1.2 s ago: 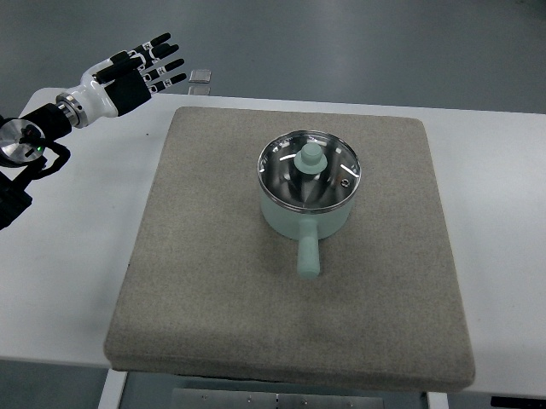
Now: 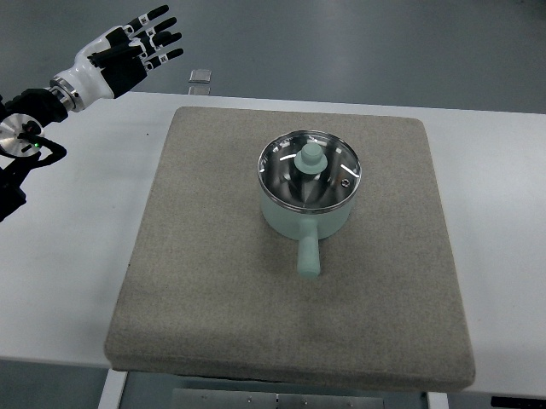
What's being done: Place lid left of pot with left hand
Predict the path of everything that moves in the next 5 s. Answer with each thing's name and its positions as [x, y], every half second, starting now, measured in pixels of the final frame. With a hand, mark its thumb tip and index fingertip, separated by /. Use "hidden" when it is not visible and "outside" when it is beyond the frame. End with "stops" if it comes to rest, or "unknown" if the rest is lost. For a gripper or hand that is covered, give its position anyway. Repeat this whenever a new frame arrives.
black and white robot hand: [169, 35]/[167, 9] [196, 75]/[208, 36] [223, 116]/[249, 64] [247, 146]/[288, 89] [268, 160]/[324, 110] [283, 172]/[344, 130] [287, 173]/[350, 134] [291, 170]/[346, 143] [294, 168]/[340, 151] [296, 166]/[331, 155] [302, 164]/[324, 157]

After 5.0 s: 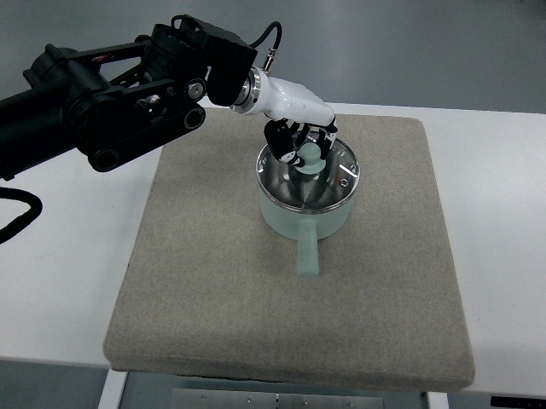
glass lid with mint green knob: [308, 170] [316, 160] [267, 152] [218, 143] [190, 144] [192, 159] [194, 174] [195, 183] stops
black and white robot hand: [302, 164]/[323, 158] [310, 152]/[330, 144] [260, 145]/[279, 136] [211, 138]/[229, 128] [184, 139]/[203, 121] [189, 151]/[212, 114] [195, 163]/[221, 107] [181, 126]/[193, 70] [145, 42]/[123, 9] [152, 46]/[139, 25] [159, 50]/[152, 38]

